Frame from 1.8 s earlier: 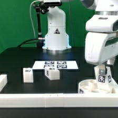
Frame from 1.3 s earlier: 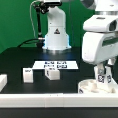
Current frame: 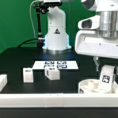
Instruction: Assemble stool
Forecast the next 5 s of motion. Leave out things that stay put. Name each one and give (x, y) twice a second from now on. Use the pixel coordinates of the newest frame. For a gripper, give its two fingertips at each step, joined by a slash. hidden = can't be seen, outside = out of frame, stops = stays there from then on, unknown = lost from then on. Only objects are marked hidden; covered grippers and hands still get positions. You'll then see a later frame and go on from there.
white stool leg: (107, 79) (107, 79) (108, 79) (110, 80) (109, 80) (108, 80) stops
gripper: (102, 71)/(114, 73) (103, 71)/(114, 74) (106, 71)/(113, 74) (110, 71)/(109, 74) (113, 71)/(110, 74) (108, 67)/(106, 72) (92, 62)/(93, 65) (90, 62)/(92, 66) (69, 63)/(75, 65) (64, 62)/(73, 65) (58, 70)/(70, 74)

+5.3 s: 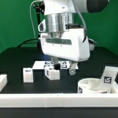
gripper: (58, 70)/(70, 74) (50, 72)/(69, 74) (47, 73)/(68, 73) (46, 73)/(64, 71) (46, 70)/(64, 69) (47, 69)/(64, 67) (43, 70)/(61, 70) (42, 69)/(60, 69) (44, 69)/(62, 68) (46, 71)/(63, 70) (44, 75)/(61, 74)

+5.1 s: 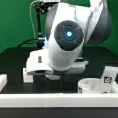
white stool leg: (52, 73) (52, 72) (53, 68) (58, 57) (60, 57) (63, 58) (63, 62) (65, 64) (73, 64) (76, 64) (82, 64)
gripper: (44, 75)/(61, 74) (48, 75)/(57, 75) (47, 67)/(56, 66) (53, 58)/(63, 57) (55, 58)/(65, 58) (57, 58)/(68, 58) (59, 58)/(69, 58) (58, 57)/(69, 58) (72, 58)/(82, 58) (69, 55)/(80, 57) (81, 56)/(91, 58)

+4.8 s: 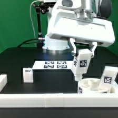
white stool leg: (108, 79) (108, 79) (108, 79) (108, 79) (105, 79) stops
white stool leg: (81, 64) (84, 65) (87, 70) (88, 71) (85, 73) (86, 74) stops
gripper: (77, 55)/(87, 57) (80, 56)/(91, 58) (84, 60)/(94, 62) (85, 63)/(95, 64) (82, 65)/(92, 66) (82, 67)/(92, 68) (83, 67)/(92, 68) (80, 59)/(99, 61) (81, 57)/(100, 59) (84, 60)/(103, 60) (87, 59)/(106, 57)

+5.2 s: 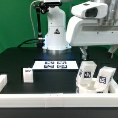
white stool leg: (86, 75) (86, 75) (86, 75) (86, 75) (86, 75) (85, 75) (85, 75) (84, 75) (85, 76) (85, 76) (84, 76)
gripper: (88, 59)/(107, 58) (85, 61)/(102, 58) (83, 64)/(91, 59) (83, 66)/(84, 59) (87, 70)/(82, 62) (84, 69)/(81, 65) (82, 69)/(81, 65) (79, 68)/(84, 66) (79, 67)/(88, 67) (80, 66)/(91, 67) (80, 66)/(91, 68)

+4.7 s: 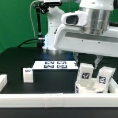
white stool leg: (104, 79) (104, 79) (107, 79) (108, 79) (107, 80) (106, 81) stops
round white stool seat: (91, 88) (91, 88) (94, 88) (95, 88) (95, 88) stops
gripper: (80, 66)/(91, 67) (79, 66)/(90, 69) (82, 67)/(90, 69) (87, 67)/(92, 69) (89, 67)/(89, 70) (90, 67)/(89, 70) (92, 56)/(93, 61) (89, 58)/(97, 61) (84, 57)/(103, 59) (82, 58)/(105, 58) (80, 59)/(102, 58)

